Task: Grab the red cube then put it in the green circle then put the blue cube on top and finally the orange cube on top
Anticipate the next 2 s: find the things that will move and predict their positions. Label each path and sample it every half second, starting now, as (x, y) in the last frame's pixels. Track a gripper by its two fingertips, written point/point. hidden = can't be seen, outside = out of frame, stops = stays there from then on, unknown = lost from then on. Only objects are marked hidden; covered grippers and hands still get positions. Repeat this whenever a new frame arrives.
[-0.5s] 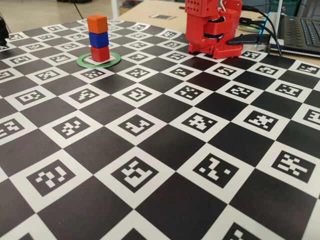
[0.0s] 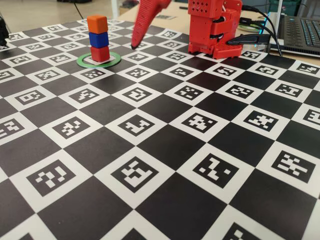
red robot gripper: (132, 48)/(134, 49) (155, 64)/(158, 65) (161, 62)/(164, 63) (167, 64)/(170, 64) (168, 64)/(171, 64)

